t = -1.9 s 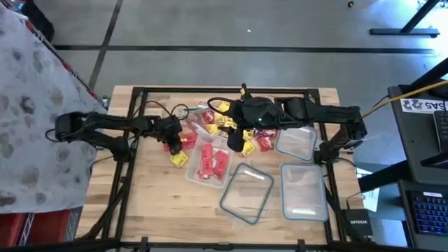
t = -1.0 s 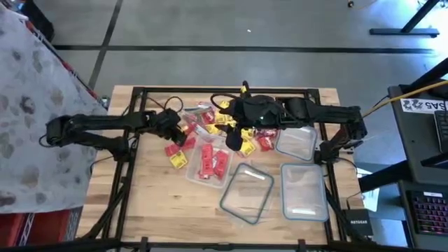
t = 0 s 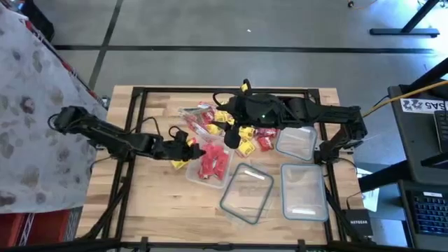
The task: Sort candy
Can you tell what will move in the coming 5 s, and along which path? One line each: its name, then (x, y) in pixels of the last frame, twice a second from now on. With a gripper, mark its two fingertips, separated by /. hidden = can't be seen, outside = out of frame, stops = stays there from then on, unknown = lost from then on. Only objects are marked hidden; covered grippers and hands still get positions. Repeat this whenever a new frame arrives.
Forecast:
pink candy bar: hidden (181, 146) (181, 146) (182, 147) (181, 150) (190, 159) (200, 165) (211, 168) (211, 168) (211, 168) (206, 170)
left gripper: (204, 155)/(205, 150) (192, 153)/(193, 149) (173, 160)/(179, 153) (175, 162)/(182, 155) (176, 162)/(181, 156) (187, 162)/(190, 158) (195, 165)/(197, 160) (201, 170)/(203, 161) (200, 159)/(202, 155) (190, 165)/(193, 155) (185, 173)/(188, 162)
right gripper: (244, 82)/(247, 79) (244, 83)/(246, 80) (244, 83)/(246, 80) (244, 83)/(246, 80) (244, 83)/(246, 80) (244, 83)/(246, 80) (244, 83)/(246, 80) (244, 83)/(246, 80) (242, 140)/(249, 140) (237, 148)/(245, 149) (227, 153)/(235, 155)

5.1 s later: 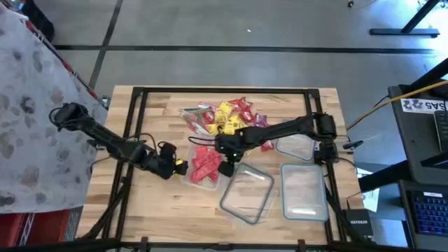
clear plastic container: (204, 164) (186, 166) stops
pink candy bar: (206, 159) (184, 160) stops
pink candy bar: (205, 170) (188, 169) stops
pink candy bar with white stripe: hidden hidden hidden (227, 143) (235, 146) (231, 150) (228, 157) (228, 158) (228, 158) (227, 157) (207, 156)
yellow candy packet: (178, 166) (157, 164) stops
yellow candy packet: (246, 148) (246, 148) (248, 147) (249, 147) (255, 149) (257, 156) stops
yellow candy packet: (230, 130) hidden hidden hidden hidden hidden hidden (232, 143) hidden hidden hidden
left gripper: (184, 174)/(188, 164) (178, 184)/(180, 174) (180, 176)/(182, 168) (183, 167)/(185, 162) (180, 157)/(182, 154) (178, 156)/(180, 153) (178, 155)/(180, 153) (178, 155)/(180, 153) (178, 155)/(180, 153) (178, 155)/(180, 153) (161, 170)/(164, 163)
right gripper: (225, 153)/(233, 155) (216, 146)/(225, 148) (219, 143)/(229, 145) (223, 141)/(232, 142) (229, 142)/(237, 144) (226, 146)/(233, 148) (224, 150)/(231, 152) (219, 139)/(229, 142) (227, 154)/(237, 155) (229, 154)/(234, 156) (214, 152)/(218, 155)

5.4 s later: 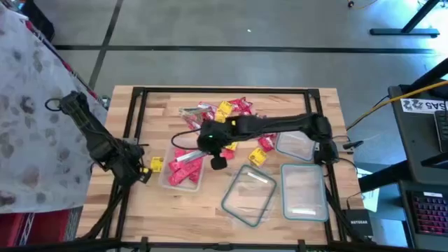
pink candy bar with white stripe: (192, 155) (185, 161) (187, 159) (187, 159) (187, 159) (187, 159) (187, 159) (187, 159) (187, 158) (187, 157) (183, 161)
pink candy bar: (225, 146) (226, 147) (226, 146) (225, 143) (225, 143) (202, 139) (191, 154) (193, 170) (195, 171) (195, 170) (192, 172)
left gripper: (146, 182)/(151, 172) (155, 169)/(157, 157) (158, 169)/(160, 158) (159, 171)/(161, 159) stops
right gripper: (202, 151)/(204, 154) (193, 152)/(198, 156) (201, 144)/(207, 148) (217, 146)/(226, 148) (222, 146)/(228, 147) (205, 141)/(210, 143) (191, 152)/(196, 153) (189, 158)/(197, 160) (200, 132)/(209, 135) (209, 125)/(218, 128) (203, 131)/(212, 134)

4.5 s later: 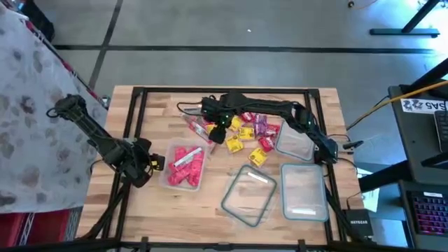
clear plastic container: (183, 165) (181, 168) (176, 174) (174, 175) (174, 175) (174, 175) (174, 175) (175, 175) (180, 174) (189, 173) (189, 173)
pink candy bar: (183, 160) (182, 164) (177, 169) (176, 170) (176, 170) (176, 170) (176, 170) (176, 170) (181, 170) (190, 169) (190, 169)
pink candy bar: (186, 171) (183, 174) (176, 179) (175, 180) (175, 180) (175, 180) (175, 180) (175, 180) (180, 179) (188, 178) (188, 178)
pink candy bar with white stripe: (187, 157) (183, 161) (177, 167) (176, 168) (176, 168) (176, 168) (176, 168) (176, 168) (181, 167) (189, 167) (189, 167)
pink candy bar: (195, 170) (192, 172) (187, 177) (186, 178) (186, 178) (186, 178) (186, 178) (186, 178) (191, 178) (199, 177) (199, 177)
pink candy bar with white stripe: (199, 131) (199, 131) (199, 131) (201, 131) (201, 131) (203, 134) (204, 140) (208, 146) (211, 147) (209, 140) (209, 146)
left gripper: (163, 169)/(165, 157) (163, 170)/(164, 157) (162, 170)/(164, 157) (160, 175)/(162, 163) (160, 175)/(162, 162) (160, 173)/(162, 161) (154, 180)/(157, 168) (155, 185)/(158, 174) (163, 185)/(166, 174) (174, 178)/(176, 166) (171, 179)/(174, 167)
right gripper: (209, 125)/(218, 128) (203, 131)/(212, 134) (202, 129)/(211, 132) (203, 133)/(212, 136) (203, 132)/(212, 135) (208, 136)/(214, 139) (212, 138)/(216, 141) (215, 142)/(218, 146) (217, 143)/(220, 148) (216, 137)/(220, 141) (214, 141)/(220, 146)

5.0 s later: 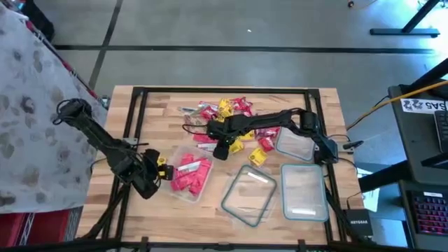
pink candy bar with white stripe: (209, 146) (209, 146) (209, 146) (210, 145) (215, 140) (212, 139) (214, 146) (218, 147) (217, 144) (208, 152) (196, 167)
pink candy bar: (208, 138) (207, 137) (207, 137) (208, 136) (214, 131) (213, 130) (209, 136) (209, 137) stops
left gripper: (171, 179)/(174, 167) (171, 180)/(174, 167) (171, 180)/(173, 167) (171, 180)/(173, 167) (171, 180)/(173, 167) (171, 180)/(173, 167) (171, 180)/(173, 167) (171, 180)/(173, 167) (169, 181)/(172, 168) (168, 174)/(170, 164) (168, 162)/(170, 155)
right gripper: (214, 141)/(220, 146) (214, 137)/(221, 141) (215, 139)/(221, 144) (217, 140)/(223, 145) (224, 136)/(228, 140) (221, 135)/(225, 139) (221, 141)/(225, 146) (225, 141)/(228, 146) (226, 139)/(229, 143) (218, 143)/(223, 147) (205, 152)/(212, 155)

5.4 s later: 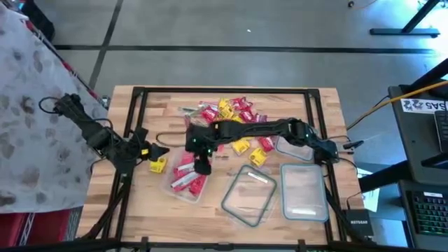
pink candy bar: (209, 141) (208, 141) (208, 141) (208, 140) (207, 138) (202, 140) (198, 151) (195, 162) stops
left gripper: (168, 152)/(169, 148) (169, 150)/(170, 148) (169, 150)/(170, 148) (169, 150)/(170, 148) (169, 150)/(171, 148) (170, 149)/(171, 146) (171, 146)/(172, 143) (171, 143)/(172, 140) stops
right gripper: (195, 160)/(204, 162) (211, 134)/(220, 137) (212, 138)/(220, 141) (214, 140)/(220, 143) (215, 139)/(220, 142) (214, 137)/(219, 140) (213, 137)/(220, 139) (212, 137)/(221, 138) (211, 131)/(220, 133) (210, 123)/(219, 127) (209, 119)/(218, 123)

